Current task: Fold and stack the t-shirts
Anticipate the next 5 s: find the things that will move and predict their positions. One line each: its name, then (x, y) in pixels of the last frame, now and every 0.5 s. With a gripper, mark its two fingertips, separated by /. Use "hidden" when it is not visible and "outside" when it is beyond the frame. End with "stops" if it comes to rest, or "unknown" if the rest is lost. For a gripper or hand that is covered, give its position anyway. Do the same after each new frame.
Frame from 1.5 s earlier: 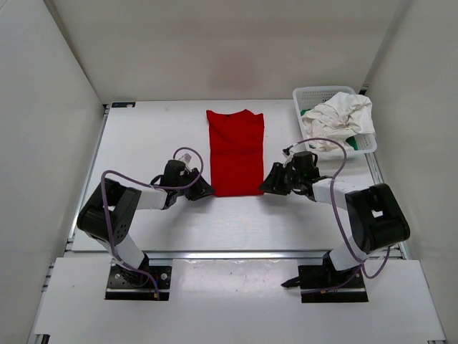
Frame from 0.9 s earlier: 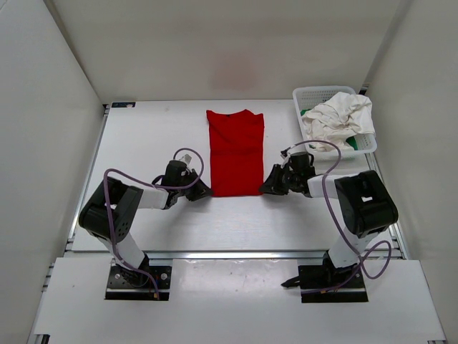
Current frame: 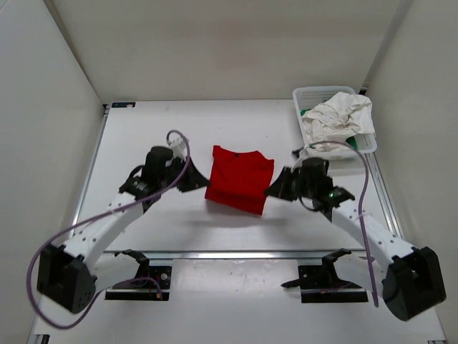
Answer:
red t-shirt: (240, 180) (240, 175) (241, 170) (241, 166) (241, 167) (242, 167) (242, 167) (241, 166) (244, 165) (183, 137) (126, 124)
robot's left gripper: (210, 182)/(210, 182) (214, 151)/(214, 151) (213, 144)/(218, 141) (221, 194)/(224, 192) (224, 171)/(228, 169) (227, 187)/(231, 185) (222, 159)/(226, 156) (200, 170)/(215, 160) (219, 170)/(221, 169) (175, 125)/(176, 124) (141, 153)/(149, 136)
robot's right gripper: (264, 192)/(264, 192) (266, 146)/(266, 146) (264, 143)/(264, 143) (260, 190)/(260, 190) (250, 150)/(250, 150) (249, 150)/(249, 150) (250, 148)/(250, 148) (260, 186)/(260, 186) (260, 172)/(265, 173) (266, 189)/(270, 190) (259, 195)/(262, 195)

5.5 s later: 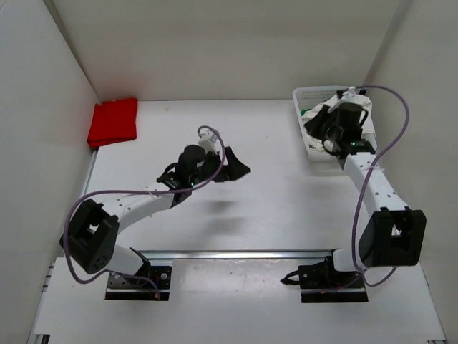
white t-shirt: (337, 120) (337, 120) (337, 120) (316, 116) (262, 158) (244, 199) (235, 189) (230, 183) stops
robot's left gripper: (232, 170)/(249, 168) (222, 208)/(237, 210) (222, 206)/(237, 208) (216, 196)/(229, 194) (191, 181)/(199, 172) (196, 173)/(211, 170) (240, 187)/(258, 195) (250, 184)/(266, 196) (259, 183)/(268, 190) (262, 183)/(262, 183) (179, 137)/(179, 137)
robot's right gripper: (305, 124)/(306, 125) (333, 129)/(344, 133) (331, 132)/(331, 132) (321, 48)/(321, 48) (309, 76)/(309, 76) (227, 110)/(227, 110) (253, 87)/(253, 87) (292, 170)/(295, 170) (280, 200)/(282, 201) (281, 204)/(283, 205) (272, 197)/(278, 200)

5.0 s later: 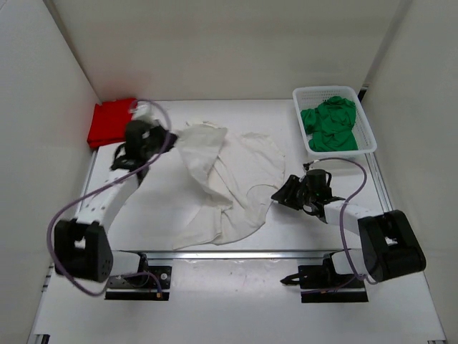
white t-shirt: (230, 182) (219, 174) (221, 172) (222, 169) (223, 168) (225, 165) (228, 162) (228, 162) (227, 163) (226, 165) (226, 168)
robot's left gripper: (178, 137)/(179, 137) (138, 170)/(143, 166) (145, 193)/(152, 186) (147, 197)/(153, 188) (150, 187)/(150, 187) (151, 169)/(151, 169) (158, 174)/(158, 174) (163, 172)/(163, 172) (166, 172)/(166, 172) (168, 171)/(168, 171) (165, 167)/(165, 167)
robot's right gripper: (272, 197)/(278, 200) (278, 153)/(278, 154) (257, 172)/(260, 173) (261, 215)/(264, 215) (268, 211)/(276, 213) (274, 186)/(274, 186) (283, 180)/(288, 181) (266, 197)/(276, 197) (265, 203)/(265, 203) (233, 217)/(233, 217) (235, 215)/(240, 214)

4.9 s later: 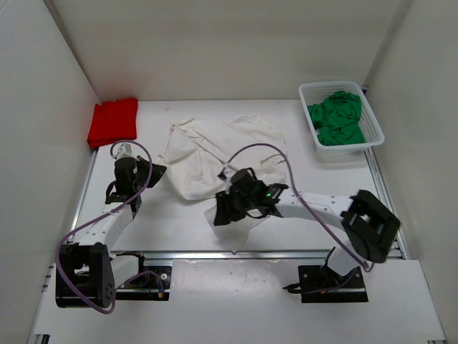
white t-shirt: (226, 168) (228, 169) (230, 167) (230, 168) (230, 168) (230, 168) (233, 162) (230, 137) (238, 155) (229, 113) (231, 134)
robot's left gripper: (165, 167)/(165, 167) (170, 171)/(170, 171) (176, 180)/(176, 180) (185, 183)/(185, 183) (185, 182)/(185, 182) (184, 181)/(184, 181) (188, 165)/(188, 165) (140, 72)/(140, 72) (164, 115)/(164, 115) (128, 48)/(128, 48) (138, 116)/(138, 116)
robot's right gripper: (216, 222)/(221, 220) (273, 203)/(279, 205) (281, 165)/(289, 168) (272, 227)/(280, 227) (264, 236)/(273, 235) (266, 232)/(269, 232) (276, 204)/(276, 204) (319, 93)/(319, 93) (281, 78)/(281, 78) (321, 11)/(321, 11) (297, 138)/(297, 138)

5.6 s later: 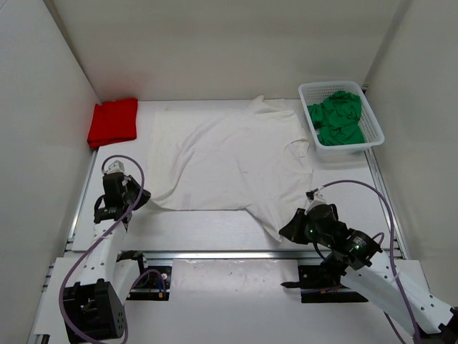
white t-shirt: (233, 161) (232, 157) (230, 152) (229, 148) (229, 147) (229, 147) (227, 146) (228, 146) (231, 158) (228, 170) (228, 170)
robot's left gripper: (148, 193)/(148, 193) (151, 185)/(151, 185) (148, 169)/(148, 169) (150, 169)/(150, 169) (144, 166)/(153, 156) (149, 192)/(154, 183) (146, 183)/(146, 183) (149, 181)/(149, 181) (148, 187)/(148, 187) (135, 215)/(145, 204) (165, 178)/(174, 173)
robot's right gripper: (281, 232)/(281, 232) (304, 192)/(304, 192) (296, 157)/(296, 157) (293, 138)/(293, 138) (288, 134)/(294, 136) (284, 170)/(285, 170) (300, 185)/(305, 188) (303, 185)/(304, 185) (311, 193)/(311, 193) (308, 210)/(311, 213) (283, 195)/(283, 195)

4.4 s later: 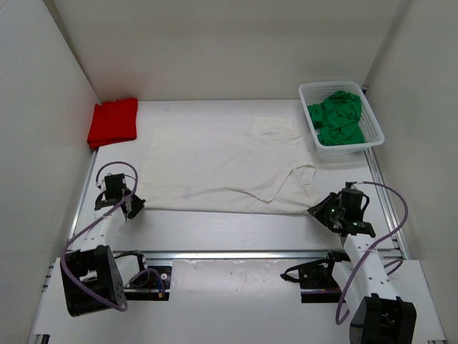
white t-shirt: (228, 170) (228, 170) (228, 170) (228, 170) (228, 170) (228, 170) (227, 172) (223, 178) stops
robot's left gripper: (141, 207)/(141, 207) (140, 184)/(155, 174) (207, 195)/(214, 194) (209, 198)/(215, 197) (209, 199)/(215, 198) (211, 202)/(217, 201) (207, 207)/(212, 205) (191, 218)/(197, 215) (178, 148)/(180, 145) (144, 125)/(149, 122) (142, 138)/(153, 134)
robot's right gripper: (309, 210)/(309, 210) (303, 192)/(305, 193) (270, 198)/(273, 199) (266, 199)/(269, 200) (260, 176)/(260, 176) (253, 177)/(255, 177) (254, 202)/(254, 202) (248, 214)/(250, 214) (253, 186)/(253, 186) (259, 189)/(259, 189) (257, 188)/(257, 188)

